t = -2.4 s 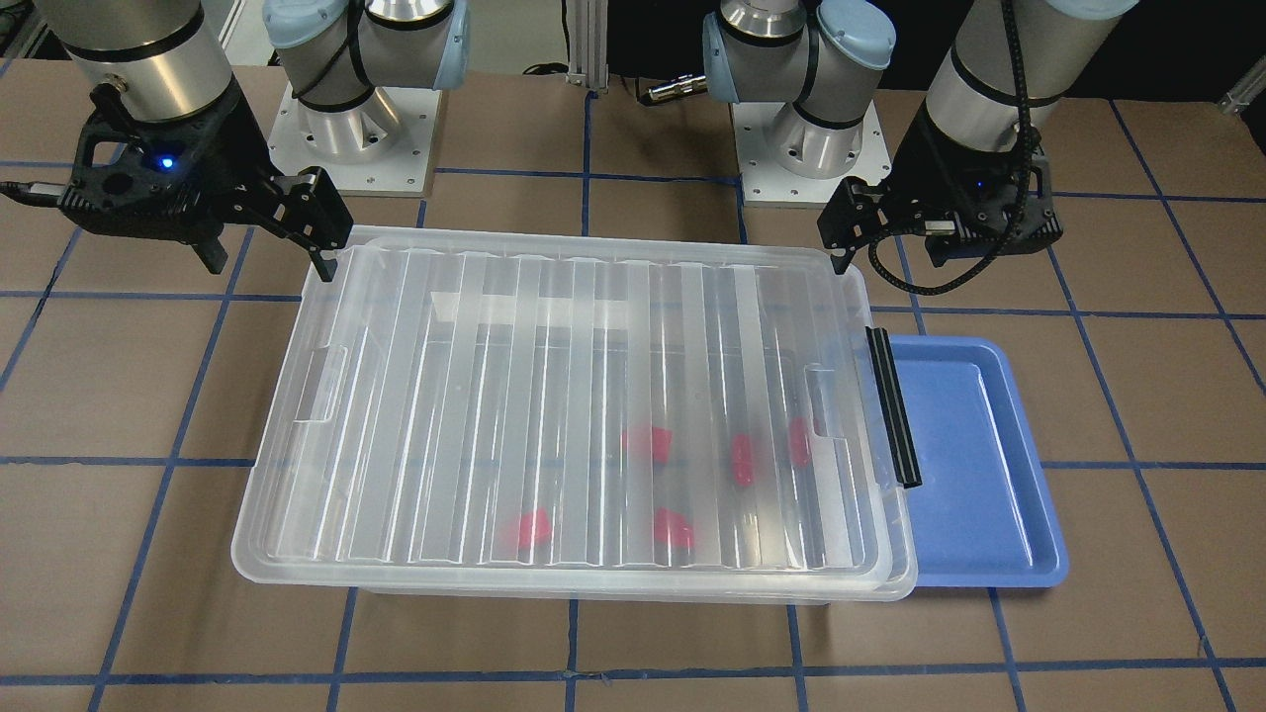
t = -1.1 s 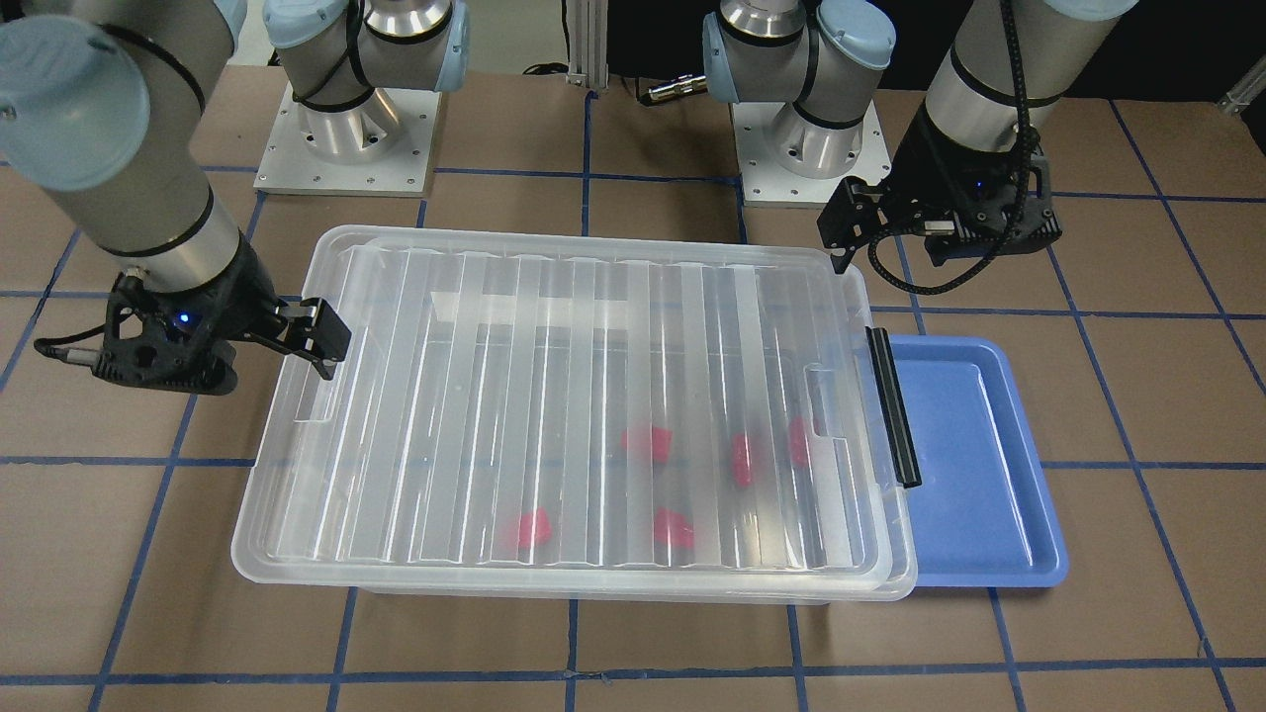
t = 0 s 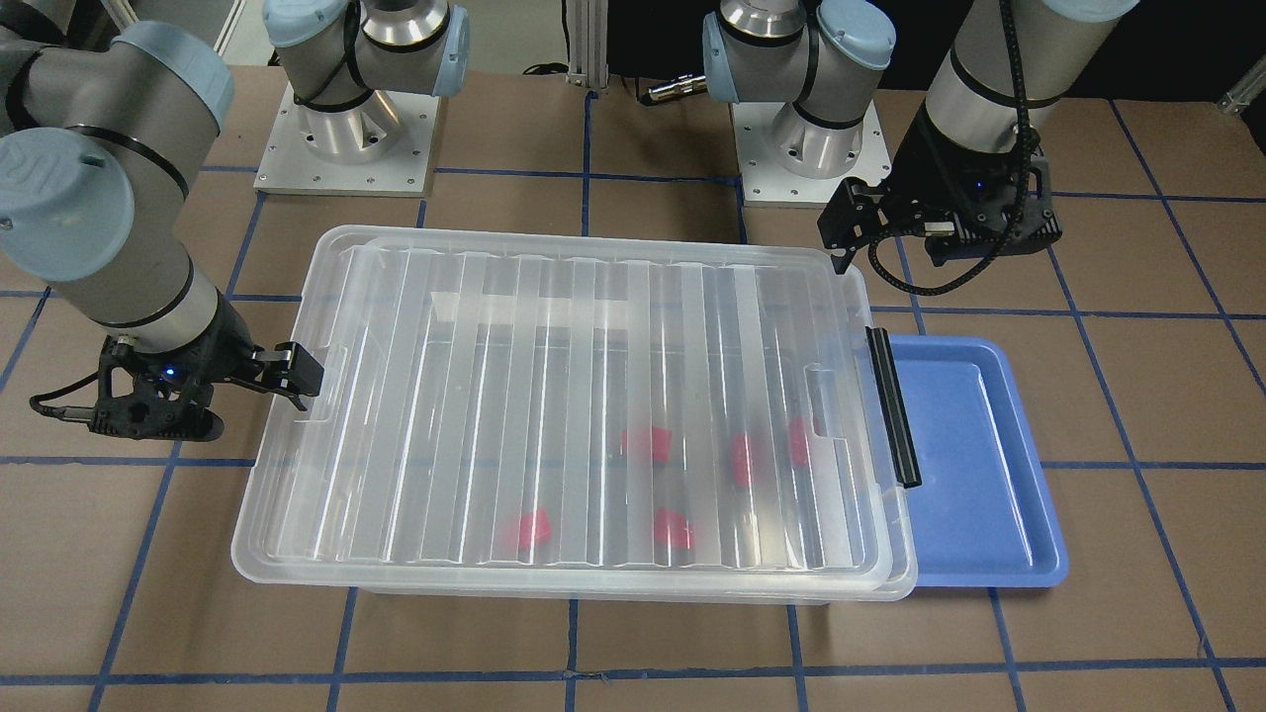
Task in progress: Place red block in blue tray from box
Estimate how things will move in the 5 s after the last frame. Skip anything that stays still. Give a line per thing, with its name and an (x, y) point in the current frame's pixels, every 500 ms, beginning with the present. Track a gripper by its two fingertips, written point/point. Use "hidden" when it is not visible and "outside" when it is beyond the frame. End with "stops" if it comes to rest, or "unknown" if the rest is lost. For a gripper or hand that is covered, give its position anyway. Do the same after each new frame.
clear plastic box lid: (578, 407) (518, 405) (458, 402) (399, 400) (362, 394) (354, 394) (343, 391) stops
robot's left gripper: (929, 259)/(840, 267) (929, 259)/(840, 267) (929, 259)/(840, 267) (929, 263)/(840, 270) (928, 264)/(840, 271) (929, 276)/(840, 284) (907, 326)/(819, 329) (865, 348)/(782, 345) (834, 387)/(754, 381) (804, 409)/(729, 402) (792, 419)/(723, 413)
robot's right gripper: (298, 401)/(208, 398) (247, 404)/(157, 400) (185, 402)/(95, 398) (122, 393)/(33, 388) (78, 383)/outside (70, 379)/outside (59, 375)/outside (28, 363)/outside (3, 252)/outside (111, 237)/(2, 226) (273, 242)/(167, 228)

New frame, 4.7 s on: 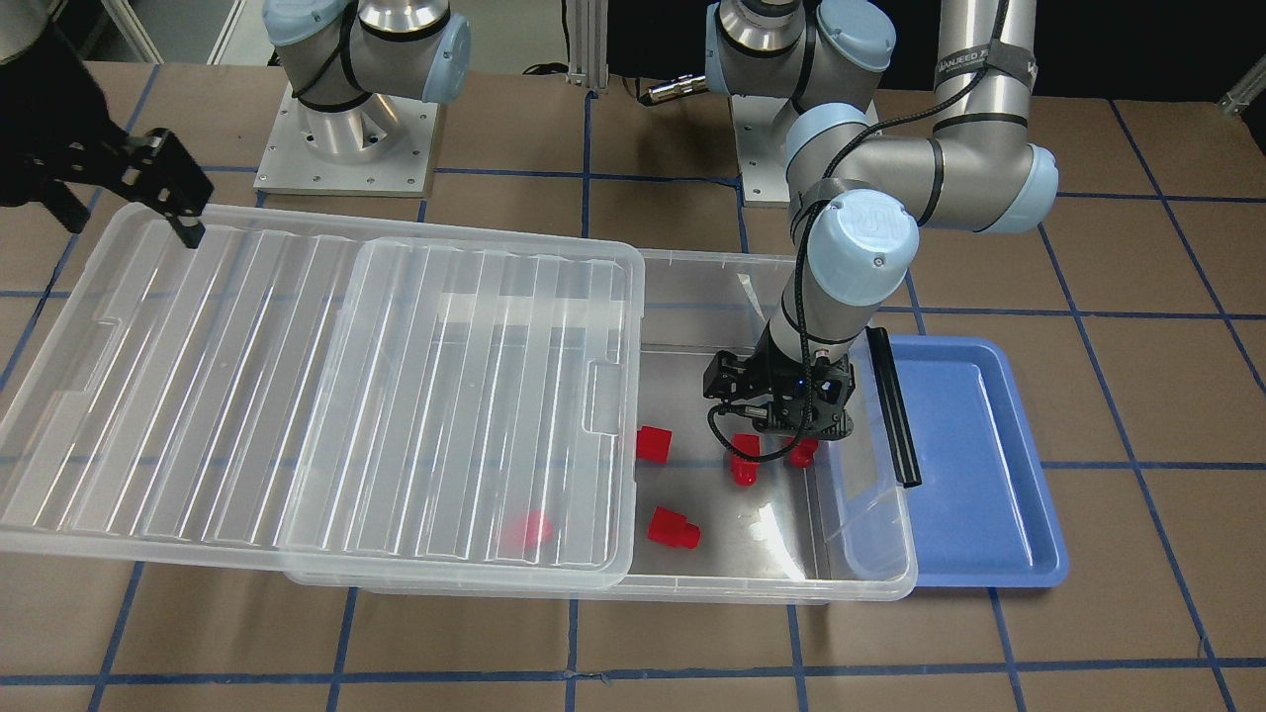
red block: (744, 459) (744, 459) (744, 459) (744, 459) (744, 459) (782, 444) (828, 427) (874, 409) (944, 403) (970, 412) (970, 428)
robot's left gripper: (798, 414)/(726, 407) (786, 422)/(722, 416) (780, 432)/(720, 427) (775, 437)/(718, 431) (762, 441)/(726, 438) (757, 448)/(738, 446) (773, 434)/(752, 433) (849, 387)/(825, 387) (982, 378)/(960, 381) (1032, 379)/(1012, 379) (995, 413)/(976, 412)
robot's right gripper: (193, 240)/(86, 227) (296, 244)/(191, 232) stops

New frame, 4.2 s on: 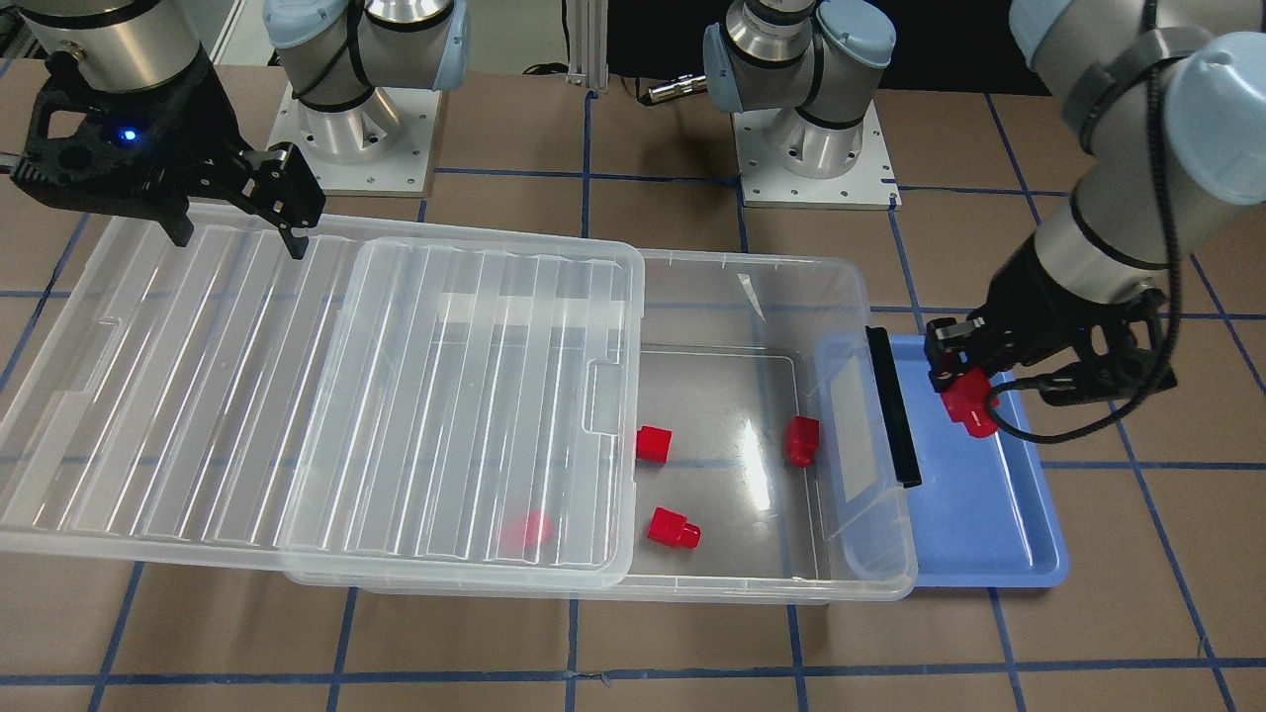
clear plastic box lid: (338, 390) (338, 390) (338, 390) (338, 390) (338, 390) (338, 390) (338, 390) (338, 390) (338, 390) (352, 391) (366, 393)
red block: (969, 401) (970, 418) (971, 434) (971, 450) (965, 454) (957, 457) stops
robot's left gripper: (1018, 377)/(996, 378) (1021, 390)/(1002, 389) (984, 420)/(966, 419) (966, 435)/(949, 434) (959, 441)/(941, 439) (975, 440)/(936, 438) (1016, 427)/(950, 428) (1068, 358)/(987, 363) (995, 296)/(903, 297) (951, 283)/(861, 280) (939, 282)/(849, 278)
robot's right gripper: (298, 251)/(192, 239) (298, 251)/(192, 239) (298, 251)/(192, 239) (298, 251)/(192, 239) (296, 256)/(191, 245) (204, 272)/(99, 259) (47, 277)/outside outside outside (24, 353)/outside (57, 364)/outside

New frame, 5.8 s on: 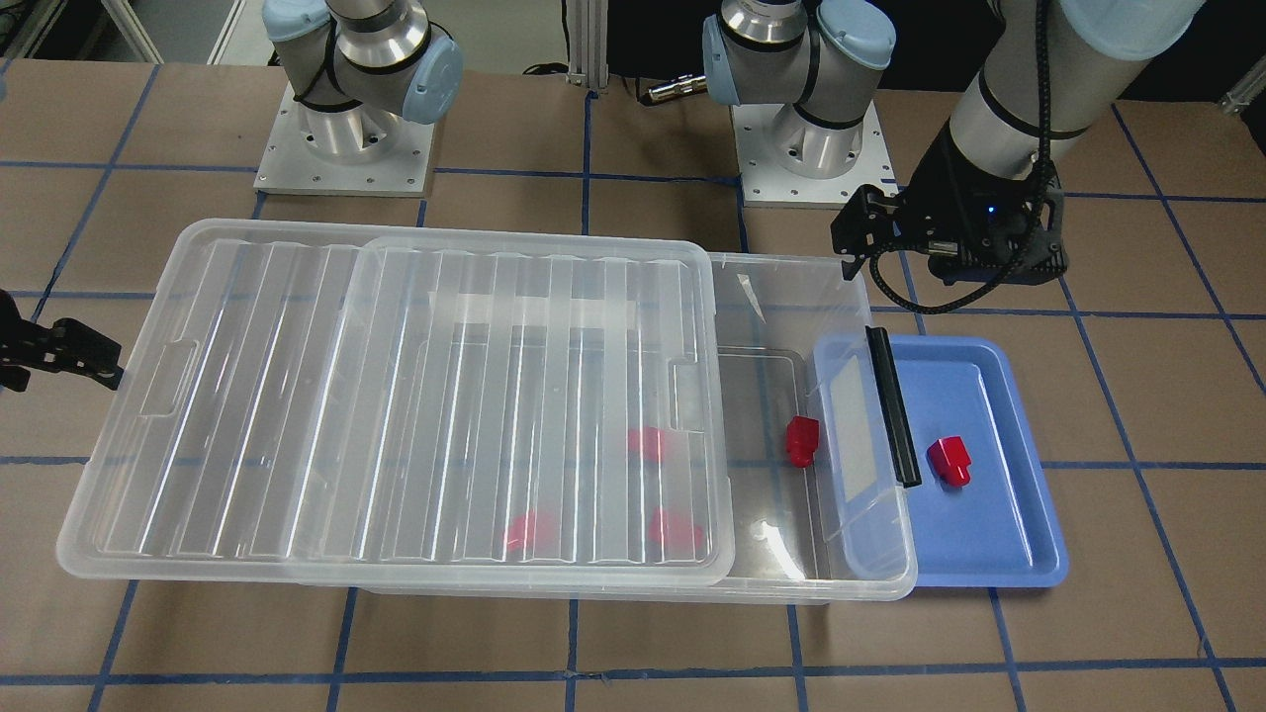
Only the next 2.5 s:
clear plastic box lid: (419, 400) (483, 402) (544, 406) (574, 407) stops
robot's right gripper: (116, 381)/(28, 382) (174, 390)/(86, 387) (247, 398)/(160, 391) (269, 401)/(183, 392) (248, 412)/(157, 403) (206, 329)/(102, 318)

